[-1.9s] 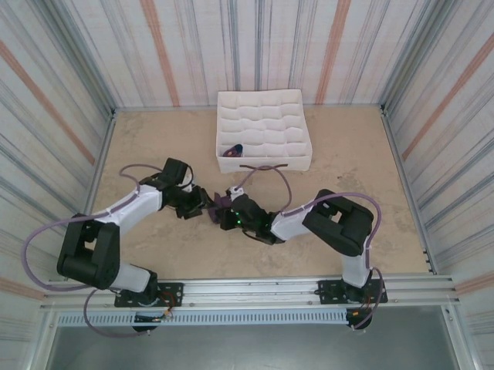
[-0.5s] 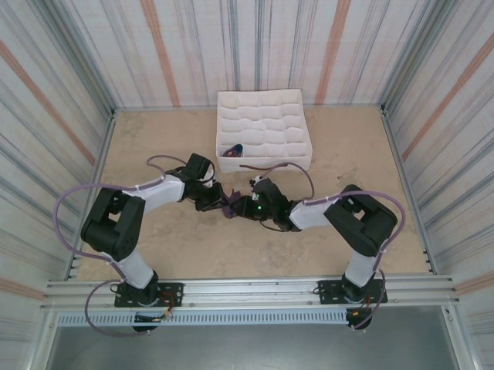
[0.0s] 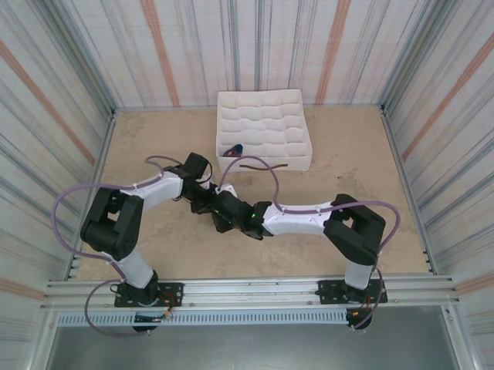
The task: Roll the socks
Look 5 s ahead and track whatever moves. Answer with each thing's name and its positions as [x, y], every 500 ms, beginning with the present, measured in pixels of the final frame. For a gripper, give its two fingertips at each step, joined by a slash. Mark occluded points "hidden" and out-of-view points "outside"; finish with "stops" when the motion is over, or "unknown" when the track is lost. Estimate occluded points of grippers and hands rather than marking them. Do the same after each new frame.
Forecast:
purple sock: [225, 207] [225, 208] [225, 207] [228, 204] [233, 199] [237, 197] [240, 196] stops
robot's left gripper: [220, 210]/[223, 209] [220, 212]/[222, 211] [218, 211]/[221, 210] [217, 212]/[231, 205] [218, 212]/[231, 205] [227, 203]/[237, 198] [236, 198]/[240, 197] [237, 200]/[240, 199] [238, 201]/[242, 201] stops
robot's right gripper: [214, 217]/[228, 211] [220, 220]/[234, 212] [223, 216]/[226, 215] [229, 209]/[231, 209] [238, 204]/[240, 206] [241, 204]/[242, 206] [244, 202]/[246, 205] [249, 196]/[260, 202] [246, 197]/[257, 202] [247, 199]/[248, 199] [246, 200]/[246, 200]

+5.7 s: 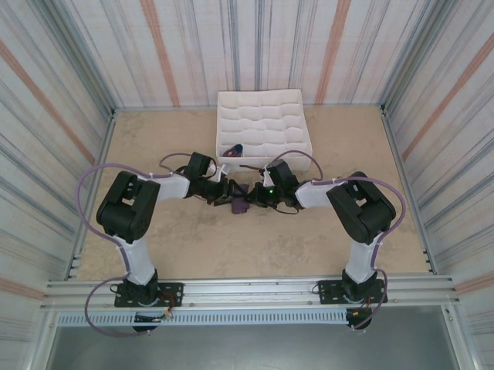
purple sock: [240, 199] [240, 199] [239, 200] [239, 199] [239, 199] [239, 198] [238, 197] [235, 200] [235, 204] [235, 200] [239, 189]
robot's left gripper: [235, 200]/[245, 195] [240, 197]/[242, 196] [239, 197]/[241, 196] [240, 194]/[242, 193] [241, 191]/[244, 190] [239, 196]/[242, 195] [237, 196]/[239, 194] [234, 194]/[242, 187] [234, 195]/[243, 189] [235, 197]/[243, 190] [239, 189]/[243, 185]
robot's right gripper: [246, 200]/[246, 200] [245, 200]/[248, 201] [244, 196]/[256, 200] [241, 198]/[257, 204] [240, 194]/[253, 200] [235, 193]/[247, 199] [237, 197]/[244, 200] [238, 199]/[239, 200] [239, 205]/[239, 206] [238, 199]/[239, 199] [238, 195]/[239, 195]

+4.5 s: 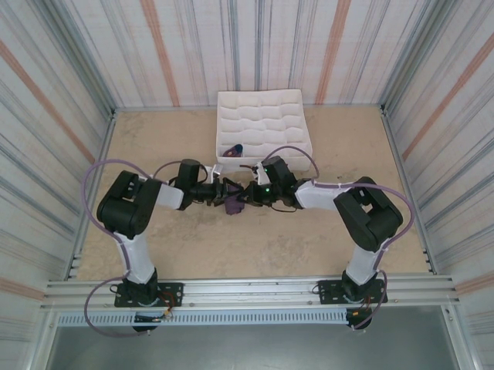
purple sock: [235, 200] [239, 189] [242, 178] [248, 164] [256, 149] [258, 142] [257, 146] [255, 151] [253, 155] [254, 156] [252, 159]
robot's left gripper: [235, 197]/[243, 190] [240, 189]/[243, 185] [246, 176]/[248, 174] [260, 138]/[262, 138] [266, 135]/[268, 136] [265, 136]/[267, 137] [265, 134]/[267, 135] [262, 142]/[265, 144] [260, 149]/[263, 151] [257, 146]/[265, 153] [250, 140]/[267, 154]
robot's right gripper: [238, 199]/[239, 199] [238, 195]/[239, 195] [241, 183]/[246, 185] [274, 163]/[285, 168] [294, 178]/[305, 185] [298, 186]/[308, 193] [298, 190]/[309, 197] [299, 191]/[310, 198] stops

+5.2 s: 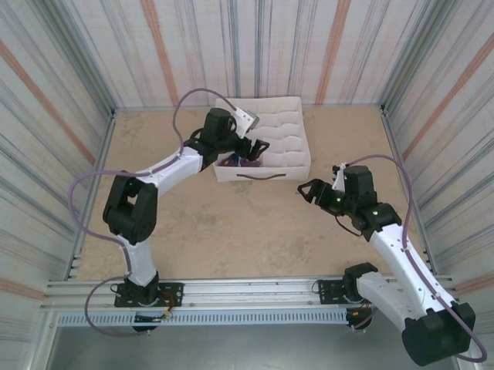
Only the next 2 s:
robot's left gripper: [249, 131]/[267, 145] [200, 141]/[222, 146] [153, 184]/[178, 184] [152, 178]/[177, 179] [153, 171]/[178, 172]
robot's right gripper: [299, 188]/[316, 198] [319, 173]/[347, 178] [331, 176]/[359, 179] [334, 172]/[359, 175] [328, 170]/[353, 172]

